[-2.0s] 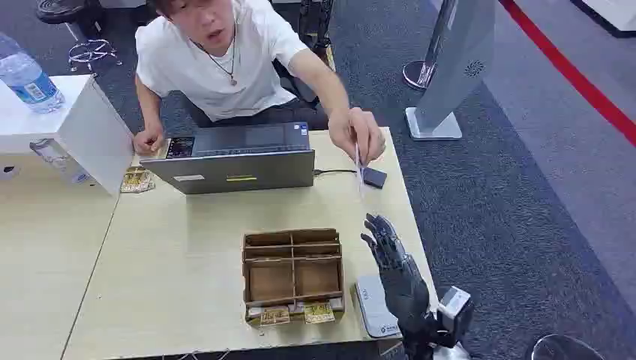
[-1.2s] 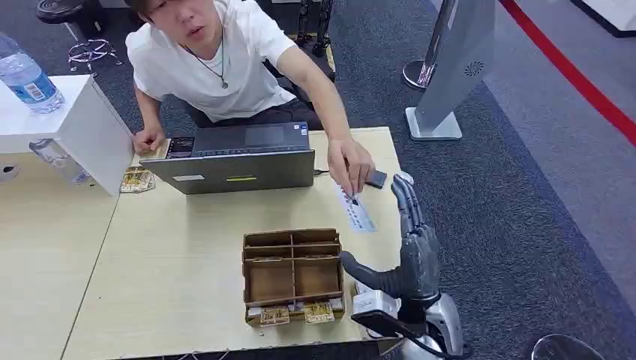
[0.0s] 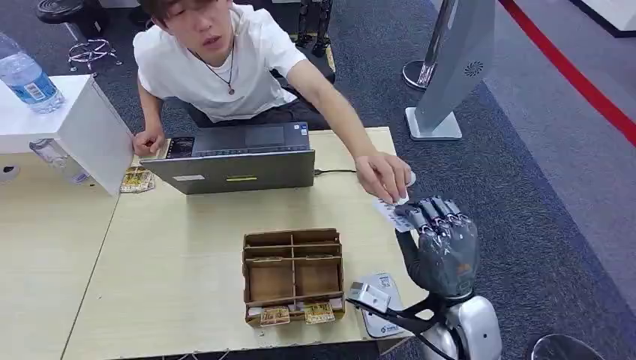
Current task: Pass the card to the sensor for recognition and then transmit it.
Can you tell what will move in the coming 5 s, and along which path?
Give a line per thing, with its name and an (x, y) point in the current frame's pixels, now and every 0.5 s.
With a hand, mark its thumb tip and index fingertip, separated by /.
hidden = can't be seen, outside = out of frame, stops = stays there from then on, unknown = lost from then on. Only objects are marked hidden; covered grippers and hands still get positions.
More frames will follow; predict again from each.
white ID card: (396, 213) (400, 219) (396, 237) (384, 265) (382, 279) (383, 287) (382, 290) (382, 291) (390, 289) (409, 278) (431, 252)
robot hand: (401, 226)/(399, 210) (401, 225)/(404, 214) (395, 238)/(402, 230) (384, 266)/(395, 258) (383, 280)/(396, 270) (386, 289)/(400, 276) (386, 292)/(397, 279) (388, 289)/(392, 277) (396, 286)/(396, 275) (411, 279)/(413, 268) (426, 255)/(425, 244)
human hand on the left: (152, 150)/(144, 152) (154, 149)/(146, 152) (155, 148)/(147, 151) (159, 146)/(151, 150) (166, 144)/(155, 150) (167, 146)/(155, 150) (165, 149)/(154, 152) (162, 150)/(153, 153) (162, 149)/(154, 152) (168, 146)/(158, 151) (172, 144)/(161, 150)
human hand on the right: (378, 194)/(390, 202) (348, 134)/(359, 136) (311, 107)/(320, 108) (282, 119)/(293, 124) (285, 115)/(296, 121) (283, 118)/(292, 121) (278, 120)/(288, 122) (281, 120)/(291, 122) (281, 121)/(291, 123) (277, 121)/(287, 123) (283, 112)/(293, 114)

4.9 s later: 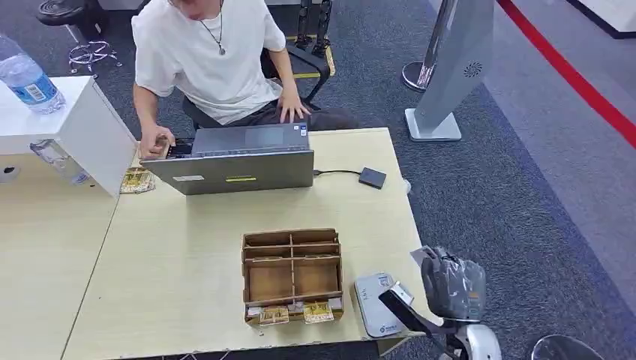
white ID card: (432, 258) (427, 230) (404, 210) (370, 192) (366, 168) (251, 126) (223, 132) (222, 137) stops
robot hand: (427, 261)/(426, 250) (419, 233)/(419, 223) (399, 212)/(402, 203) (364, 198)/(365, 188) (348, 217)/(365, 163) (329, 253)/(347, 188) (314, 286)/(318, 218) (317, 289)/(310, 227) (319, 284)/(310, 230) (320, 278)/(311, 233) (321, 272)/(313, 235)
human hand on the left: (173, 143)/(161, 150) (170, 146)/(160, 150) (167, 146)/(159, 150) (165, 146)/(157, 150) (164, 145)/(157, 150) (168, 143)/(159, 150) (167, 141)/(157, 149) (164, 152)/(156, 152) stops
human hand on the right: (281, 120)/(291, 122) (290, 77)/(302, 83) (329, 129)/(349, 150) (346, 193)/(364, 189) (352, 174)/(370, 171) (244, 119)/(252, 126) (211, 121)/(224, 131) (219, 111)/(228, 118) (236, 107)/(244, 113) (254, 106)/(261, 113) (272, 106)/(279, 112)

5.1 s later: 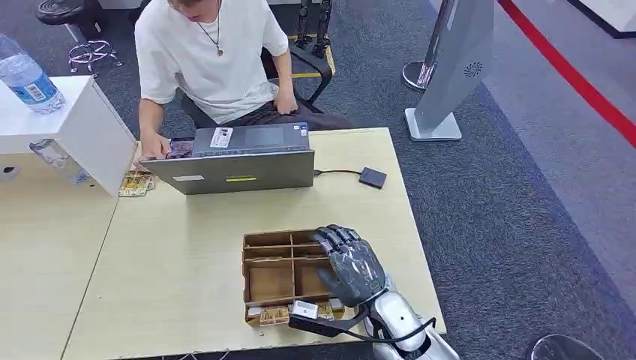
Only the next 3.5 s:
yellow printed card: (317, 258) (317, 258) (319, 258) (316, 256) (310, 246) (324, 211) (322, 179) (272, 106)
robot hand: (321, 271)/(313, 236) (321, 269)/(317, 242) (322, 265)/(320, 248) (319, 264)/(318, 250) (314, 263)/(311, 250) (326, 229)/(328, 216) (323, 189)/(326, 177) (311, 204)/(326, 148)
human hand on the left: (168, 152)/(161, 158) (172, 141)/(164, 150) (180, 138)/(166, 146) (169, 137)/(159, 144) (153, 142)/(147, 142) (157, 144)/(152, 144) stops
human hand on the right: (275, 105)/(282, 112) (277, 104)/(284, 112) (277, 103)/(284, 111) (278, 104)/(284, 113) (279, 96)/(286, 93) (289, 126)/(303, 123) (320, 171)/(338, 169) (270, 101)/(279, 108)

